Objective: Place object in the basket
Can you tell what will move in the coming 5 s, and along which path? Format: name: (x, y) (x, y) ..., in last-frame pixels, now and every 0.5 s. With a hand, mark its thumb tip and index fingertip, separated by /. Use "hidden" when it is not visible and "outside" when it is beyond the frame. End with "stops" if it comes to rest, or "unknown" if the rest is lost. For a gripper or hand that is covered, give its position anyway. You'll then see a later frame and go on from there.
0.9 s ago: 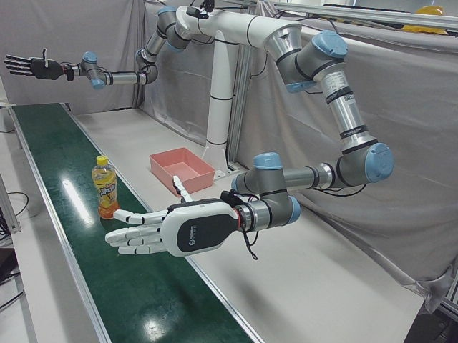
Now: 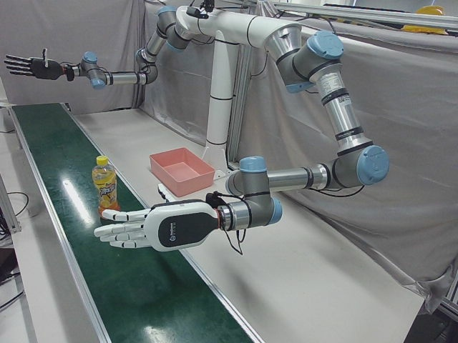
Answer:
yellow-capped iced tea bottle: (106, 189) (106, 189) (106, 189) (106, 189) (106, 189) (111, 178) (117, 166) (123, 154) (147, 140) (167, 140) (178, 143)
right robot hand: (160, 186)/(103, 213) (150, 181)/(94, 205) (139, 175)/(84, 197) (131, 171)/(79, 189) (125, 166)/(75, 182) (121, 156)/(80, 168) (119, 143)/(86, 152) (116, 131)/(92, 136) (141, 120)/(122, 124) (162, 123)/(145, 128) (173, 127)/(157, 133)

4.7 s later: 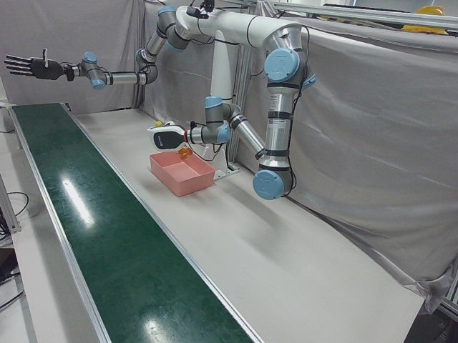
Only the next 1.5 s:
yellow-capped iced tea bottle: (174, 140) (180, 144) (186, 149) (191, 152)
right robot hand: (169, 124)/(152, 129) (175, 128)/(159, 134) (181, 133)/(166, 139) (186, 137)/(172, 144)

